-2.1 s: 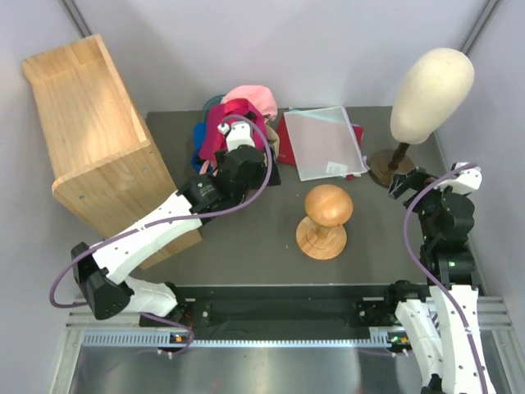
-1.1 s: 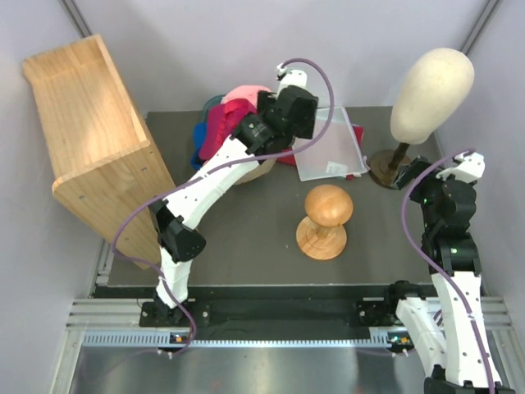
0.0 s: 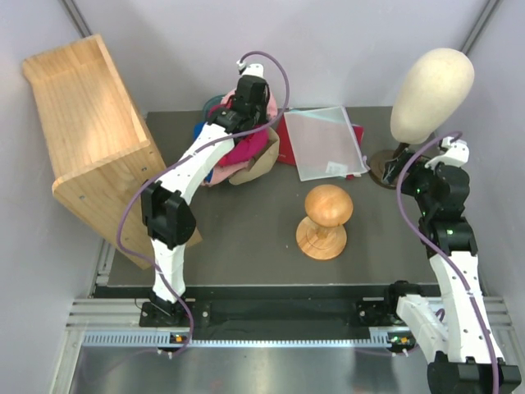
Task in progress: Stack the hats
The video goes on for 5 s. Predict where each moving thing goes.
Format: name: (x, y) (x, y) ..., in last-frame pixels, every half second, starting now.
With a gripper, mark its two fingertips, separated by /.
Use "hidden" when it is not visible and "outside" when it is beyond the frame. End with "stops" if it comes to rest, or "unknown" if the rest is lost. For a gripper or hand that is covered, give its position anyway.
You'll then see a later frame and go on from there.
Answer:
magenta cap: (237, 134) (252, 127) (308, 119) (316, 116) (321, 111) (324, 107) (317, 107) (294, 106) (298, 108) (345, 81) (377, 43)
robot's left gripper: (254, 113)/(262, 113) (267, 96)/(274, 97) (297, 71)/(301, 73) (310, 55)/(309, 58) (333, 44)/(330, 47) (330, 32)/(327, 37) (329, 30)/(326, 35) (301, 24)/(300, 28) (286, 28)/(286, 31) (243, 42)/(267, 41) (241, 64)/(269, 63)
robot's right gripper: (388, 162)/(417, 171) (377, 142)/(406, 144) (349, 132)/(366, 124) (348, 140)/(350, 131) (344, 138)/(337, 131) (322, 141)/(309, 139) (315, 127)/(298, 126) (325, 134)/(315, 132) (339, 142)/(339, 141) (381, 111)/(381, 111) (397, 61)/(397, 61)

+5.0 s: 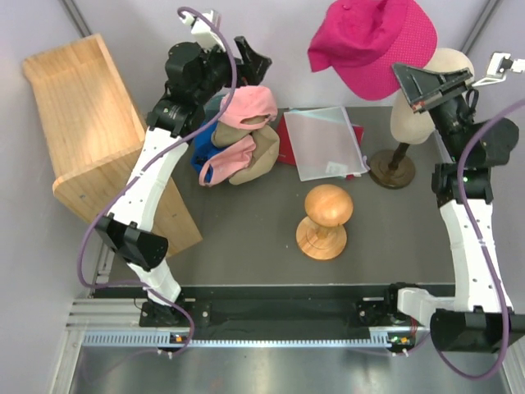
magenta cap: (375, 43) (423, 32) (444, 56) (455, 69) (450, 81) (450, 95) (450, 102) stops
cream mannequin head on stand: (422, 112) (422, 112) (425, 113) (430, 116) stops
robot's left gripper: (241, 61)/(269, 60) (245, 92)/(271, 94) (246, 94)/(272, 97) (242, 101)/(268, 103) (242, 105)/(268, 107) (243, 109)/(268, 110) (242, 109)/(267, 110) (242, 111)/(267, 112) (241, 112)/(266, 113) (259, 112)/(287, 120) (252, 102)/(279, 107)
robot's right gripper: (396, 63)/(396, 63) (431, 45)/(432, 45) (449, 80)/(449, 80) (469, 89)/(469, 89) (464, 107)/(464, 107) (457, 131)/(457, 132) (456, 139)/(456, 139) (451, 149)/(447, 171) (461, 158)/(465, 187) (480, 123)/(498, 147) (409, 99)/(437, 112)

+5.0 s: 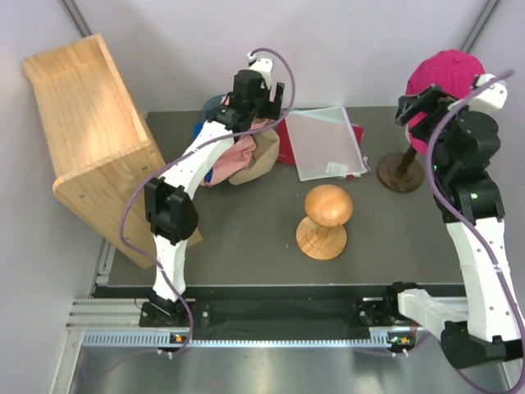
light pink cap: (249, 107) (248, 107) (250, 100) (263, 89) (289, 100) (288, 104) (307, 114) (316, 123) (316, 167) (324, 188) (334, 200)
robot's left gripper: (251, 101)/(278, 107) (261, 102)/(274, 105) (265, 103)/(265, 103) (268, 65)/(268, 65) (272, 61)/(272, 61) (284, 65)/(284, 65) (310, 80)/(310, 80) (311, 97)/(311, 97) (269, 109)/(289, 122) (247, 120)/(271, 127) (291, 150)/(314, 158)
robot's right gripper: (403, 97)/(431, 109) (376, 92)/(404, 100) (371, 90)/(400, 98) (349, 80)/(373, 87) (342, 109)/(343, 127) (349, 116)/(336, 141) (349, 122)/(332, 147) (342, 133)/(339, 138) (350, 161)/(350, 161) (360, 180)/(359, 181) (368, 199)/(368, 199)

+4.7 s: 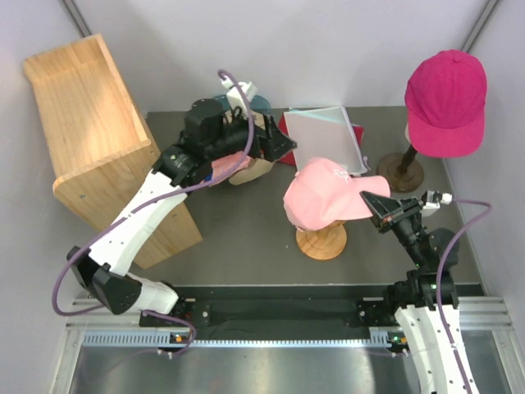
light pink cap: (330, 195) (337, 206) (338, 208) (337, 211) (336, 211) (336, 211) (334, 215) (332, 216) (329, 217) (325, 217) (323, 217)
robot's left gripper: (273, 136)/(296, 143) (302, 166)/(323, 174) (306, 184)/(327, 191) (307, 187)/(327, 195) (306, 189)/(326, 198) (304, 203)/(324, 213) (294, 223)/(314, 235) (287, 237)/(307, 249) (280, 241)/(302, 254) (273, 224)/(298, 238) (259, 133)/(291, 137)
robot's right gripper: (363, 191)/(363, 191) (369, 206)/(369, 206) (384, 202)/(386, 224) (392, 210)/(397, 236) (395, 208)/(406, 233) (364, 206)/(379, 223) (358, 228)/(374, 244) (358, 239)/(375, 254) (359, 243)/(379, 259) (374, 210)/(396, 228) (370, 158)/(389, 176)

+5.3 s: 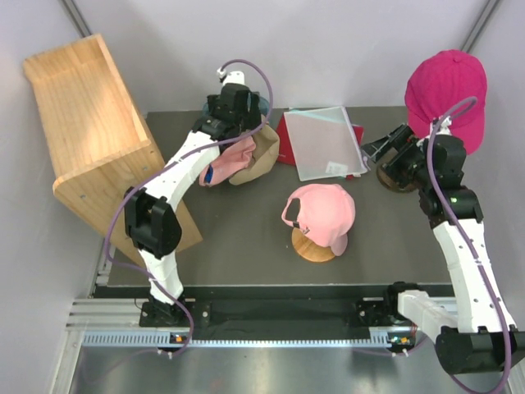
tan cap with black logo: (240, 127) (240, 127) (240, 127) (240, 127) (240, 127) (240, 126) (242, 111) (264, 87) (301, 95) (316, 132) (322, 146)
robot's left gripper: (226, 121)/(254, 119) (232, 120)/(257, 116) (247, 116)/(247, 116) (237, 112)/(240, 112) (232, 127)/(248, 120) (244, 126)/(245, 125) (238, 111)/(239, 111) (252, 77)/(253, 77) (280, 84)/(280, 85) (288, 117)/(288, 117) (292, 129)/(292, 129)
robot's right gripper: (363, 146)/(381, 164) (362, 138)/(379, 155) (363, 137)/(381, 154) (363, 137)/(381, 154) (363, 136)/(381, 154) (363, 136)/(381, 154) (364, 132)/(382, 149) (368, 120)/(383, 137) (361, 117)/(368, 136) (364, 114)/(368, 133) (355, 117)/(357, 132)

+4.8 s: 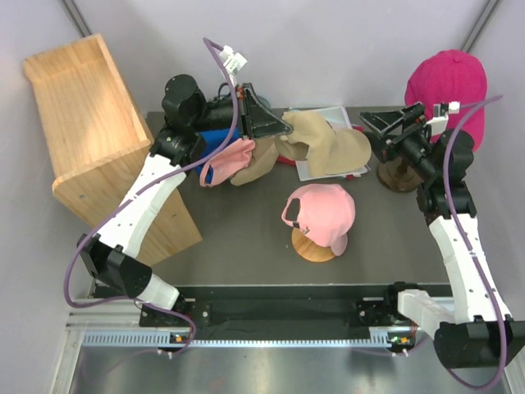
tan cap with black logo: (323, 144) (320, 148) (319, 148) (321, 145) (332, 132) (336, 140) (322, 180) (318, 200) (325, 202) (332, 207) (336, 214)
wooden shelf: (107, 152) (107, 152) (107, 152) (106, 152) (101, 154) (98, 157) stops
robot's left gripper: (291, 126)/(291, 127) (291, 130)/(292, 130) (291, 131)/(291, 132) (290, 132)/(291, 133) (275, 132)/(288, 139) (230, 114)/(254, 114) (235, 109)/(257, 109) (240, 110)/(261, 110) (244, 115)/(265, 116) (246, 121)/(266, 121) (247, 124)/(267, 125)
robot's right gripper: (361, 114)/(364, 132) (351, 123)/(352, 138) (343, 135)/(346, 153) (344, 139)/(345, 143) (356, 119)/(356, 120) (390, 109)/(390, 110) (361, 157)/(361, 157) (356, 189)/(356, 189) (366, 193)/(366, 194) (375, 206)/(375, 207) (378, 211)/(378, 212)

